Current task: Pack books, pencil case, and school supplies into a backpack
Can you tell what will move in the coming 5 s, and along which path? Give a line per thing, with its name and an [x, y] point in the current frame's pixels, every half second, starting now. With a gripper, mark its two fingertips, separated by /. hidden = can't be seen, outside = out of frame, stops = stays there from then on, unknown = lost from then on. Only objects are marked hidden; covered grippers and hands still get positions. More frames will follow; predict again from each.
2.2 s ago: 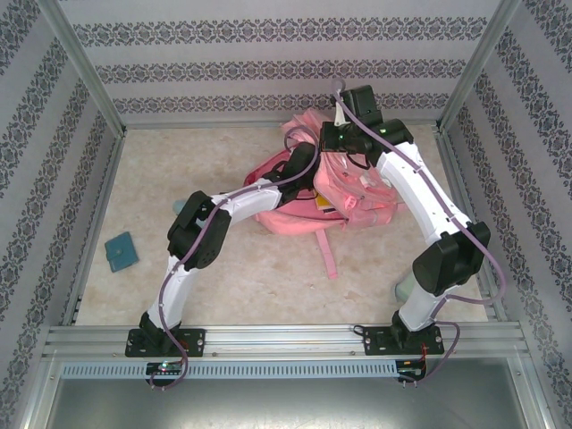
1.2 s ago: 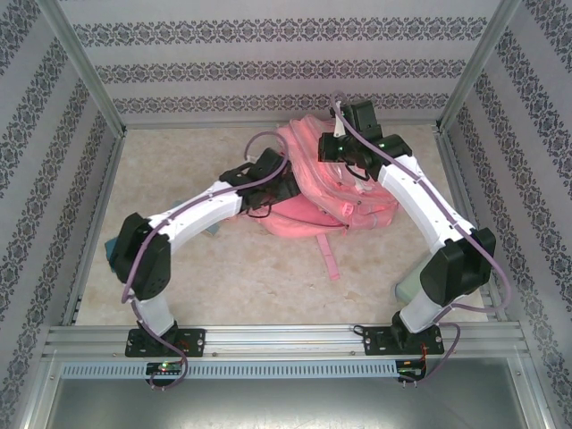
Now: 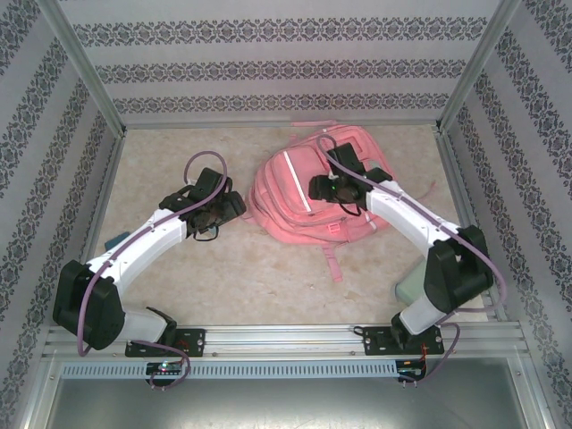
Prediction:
pale green pencil case: [419, 281] [419, 281] [419, 281] [413, 276] [399, 265] [344, 259] [288, 253] [254, 249] stops
robot's left gripper: [203, 210]/[228, 197] [222, 201]/[247, 191] [239, 190]/[266, 181] [240, 191]/[267, 182] [240, 191]/[267, 183] [222, 187]/[250, 177] [175, 202]/[205, 187] [153, 223]/[182, 204] [175, 236]/[200, 221] [212, 247]/[231, 235] [229, 240]/[253, 228]
robot's right gripper: [315, 188]/[333, 190] [389, 226]/[417, 246] [415, 256]/[437, 284] [405, 258]/[425, 284] [395, 253]/[410, 269] [331, 236]/[354, 241] [262, 242]/[284, 238] [239, 253]/[266, 244] [252, 224]/[277, 215] [279, 204]/[297, 196] [286, 201]/[290, 199]

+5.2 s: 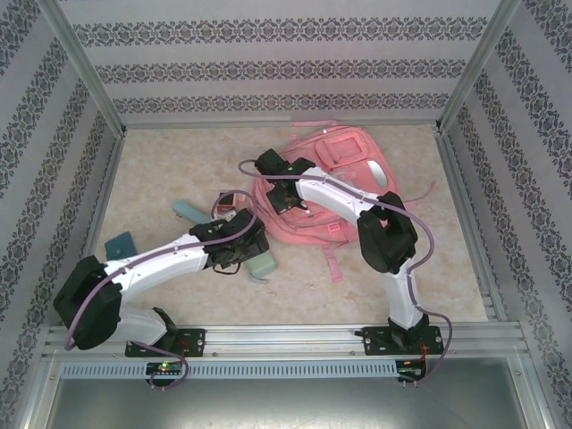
pale green pencil case: [253, 248] [253, 249] [254, 249] [254, 249] [255, 243] [270, 202] [282, 193] [295, 184] [298, 187] hidden hidden
robot's left gripper: [229, 243]/[255, 232] [238, 239]/[269, 230] [239, 243]/[270, 237] [239, 247]/[264, 242] [240, 232]/[263, 226] [250, 194]/[274, 187] [267, 180]/[289, 175] [279, 174]/[304, 168] [279, 178]/[303, 171] [293, 174]/[314, 166] [280, 171]/[308, 164]
robot's right gripper: [288, 199]/[288, 199] [300, 178]/[300, 178] [302, 178]/[302, 178] [306, 173]/[306, 173] [317, 162]/[317, 162] [319, 159]/[319, 159] [318, 160]/[318, 160] [321, 159]/[321, 159] stops

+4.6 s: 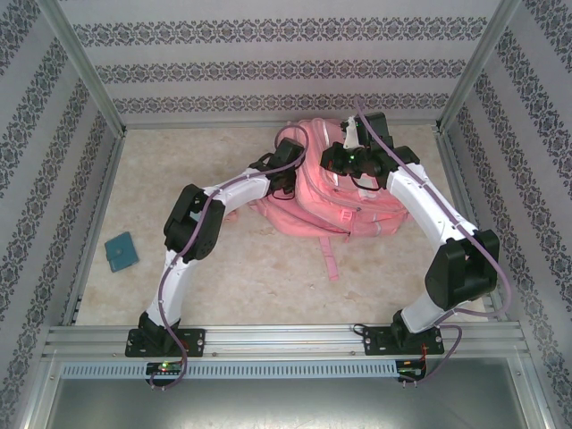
light blue slim case: hidden hidden [196, 217] [196, 217] [197, 218] [198, 218] [205, 205] [252, 181] [278, 182] [281, 180] [285, 181]
robot's left gripper: [293, 173]/[317, 164] [276, 172]/[304, 166] [230, 184]/[262, 178] [174, 207]/[193, 193] [180, 214]/[195, 202] [186, 215]/[194, 209] [183, 202]/[191, 196] [241, 164]/[250, 160] [270, 174]/[278, 172] [272, 169]/[285, 168] [256, 167]/[282, 164]

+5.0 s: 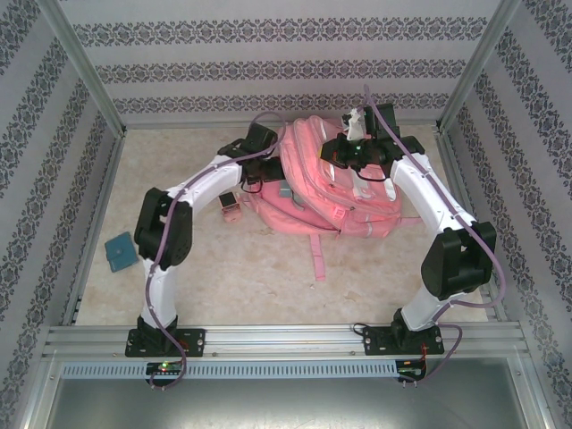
pink and black pencil sharpener: [231, 206] [231, 206] [230, 207] [228, 209] [235, 209] [265, 203] [298, 211] [307, 214] [308, 214] [308, 214] [304, 218]
robot's left gripper: [255, 167]/[281, 164] [202, 183]/[229, 173] [202, 199]/[227, 190] [209, 200]/[225, 195] [213, 199]/[228, 194] [252, 193]/[266, 187] [288, 199]/[301, 193] [288, 201]/[309, 192] [268, 201]/[288, 197] [251, 203]/[274, 199] [161, 217]/[189, 201]
robot's right gripper: [319, 154]/[319, 154] [315, 156]/[315, 156] [313, 157]/[313, 157] [312, 158]/[312, 158] [313, 157]/[313, 157] [316, 155]/[316, 155] [316, 156]/[316, 156] [316, 156]/[316, 156] [316, 155]/[316, 155] [315, 157]/[315, 157] [309, 161]/[309, 161]

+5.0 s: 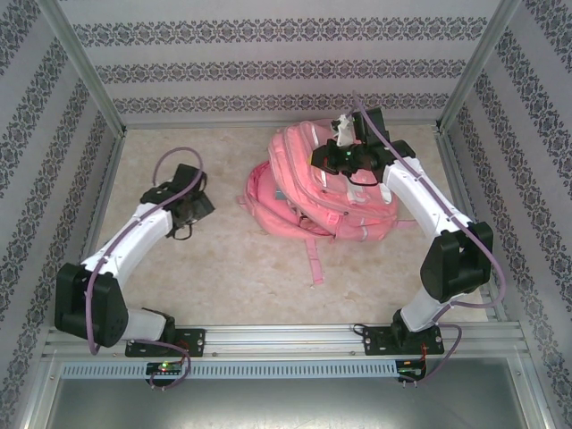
dark teal wallet: hidden [122, 251] [122, 251] [123, 252] [135, 248] [166, 239] [199, 232] [212, 230] [210, 230] [207, 228] [234, 208]
robot's left gripper: [163, 216]/[190, 200] [111, 254]/[131, 229] [122, 260]/[136, 235] [114, 244]/[130, 218] [117, 251]/[132, 227] [186, 225]/[208, 207] [199, 224]/[227, 210] [194, 229]/[223, 219] [196, 227]/[216, 220] [197, 221]/[208, 217] [223, 201]/[235, 196]

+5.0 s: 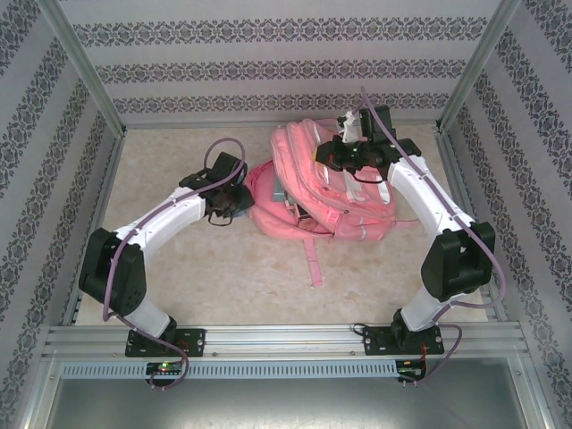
pink backpack: [321, 184] [321, 184] [321, 184] [320, 186] [315, 188] [308, 190] [283, 184] [275, 184] [276, 186] stops
dark teal wallet: [236, 206] [265, 192] [265, 190] [264, 190] [259, 197] [251, 206] [248, 217] [280, 215] [320, 211] [325, 210] hidden
robot's left gripper: [227, 198]/[239, 193] [256, 183]/[269, 177] [241, 181]/[268, 170] [228, 172]/[246, 168] [242, 174]/[243, 173] [233, 184]/[234, 184] [216, 210]/[218, 210] [261, 226]/[262, 226] [309, 226]/[328, 228] [289, 211]/[318, 212] [219, 204]/[244, 197]
robot's right gripper: [313, 156]/[313, 156] [313, 156]/[313, 156] [313, 157]/[313, 157] [308, 165]/[308, 165] [306, 185]/[314, 188] [309, 240]/[315, 241] [316, 208]/[321, 210] [312, 178]/[317, 180] [334, 171]/[345, 176] [334, 195]/[349, 201] [321, 229]/[335, 235]

